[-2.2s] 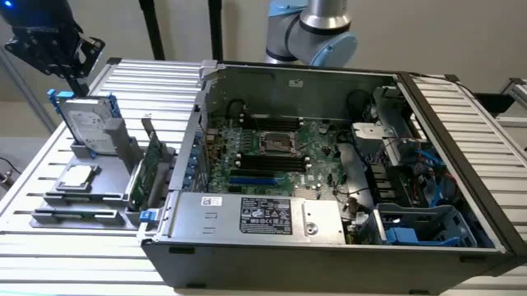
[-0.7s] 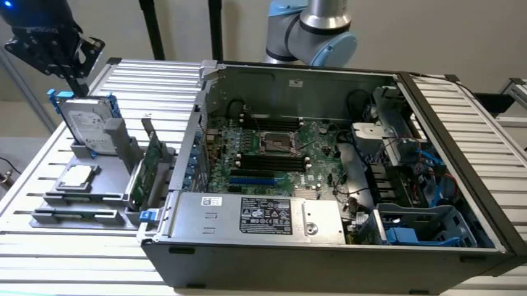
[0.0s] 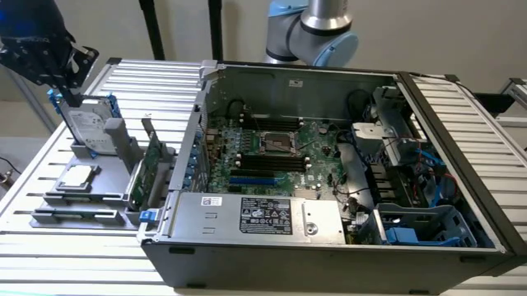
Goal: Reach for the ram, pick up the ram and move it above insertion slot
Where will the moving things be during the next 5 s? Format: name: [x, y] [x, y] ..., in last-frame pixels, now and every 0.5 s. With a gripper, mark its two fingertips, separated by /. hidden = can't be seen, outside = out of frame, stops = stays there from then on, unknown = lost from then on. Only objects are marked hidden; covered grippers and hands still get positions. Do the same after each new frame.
gripper: [78, 103]/[78, 103] [73, 114]/[72, 114] [67, 127]/[67, 127] [60, 138]/[59, 138] [52, 145]/[52, 145] stops

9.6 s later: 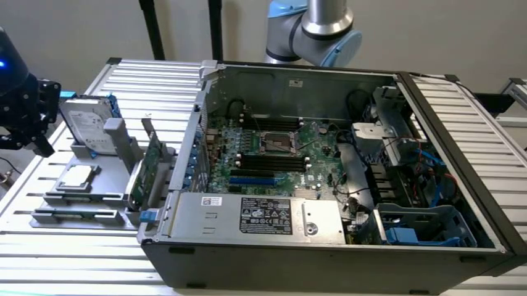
gripper: [47, 153]/[47, 153] [47, 154]/[47, 154] [47, 155]/[47, 155] [47, 155]/[47, 156] [52, 151]/[43, 162] [54, 154]/[44, 168] [56, 160]/[46, 174] [57, 166]/[47, 180] [59, 172]/[49, 186] [60, 177]/[51, 191] [62, 182]/[53, 197]

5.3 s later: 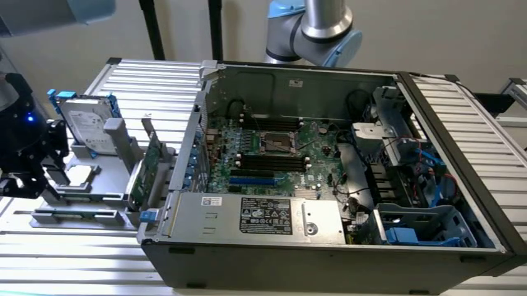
gripper: [63, 185]/[54, 199] [65, 189]/[56, 204] [67, 194]/[58, 209] [68, 199]/[60, 213] [70, 202]/[62, 217] [73, 205]/[65, 220] [73, 206]/[65, 220] [75, 205]/[67, 219] [77, 206]/[70, 220] [80, 206]/[73, 220] [81, 207]/[75, 221]

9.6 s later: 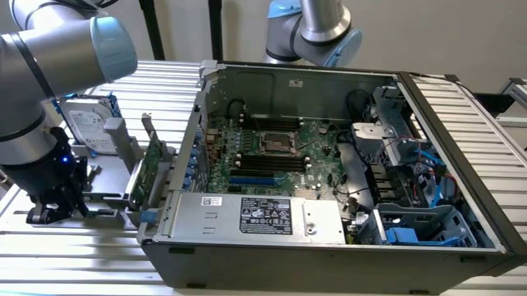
green RAM stick: [77, 215] [77, 213] [76, 212] [75, 209] [75, 207] [74, 204] [71, 198] [69, 191] [68, 183] [71, 173] [74, 164]
gripper: [80, 215]/[80, 217] [80, 214]/[79, 216] [80, 212]/[79, 214] [79, 210]/[78, 212] [79, 208]/[78, 210] [78, 204]/[77, 206] [75, 199]/[74, 200] [72, 190]/[71, 192] [71, 182]/[70, 183] [74, 172]/[73, 174] [79, 162]/[78, 164]

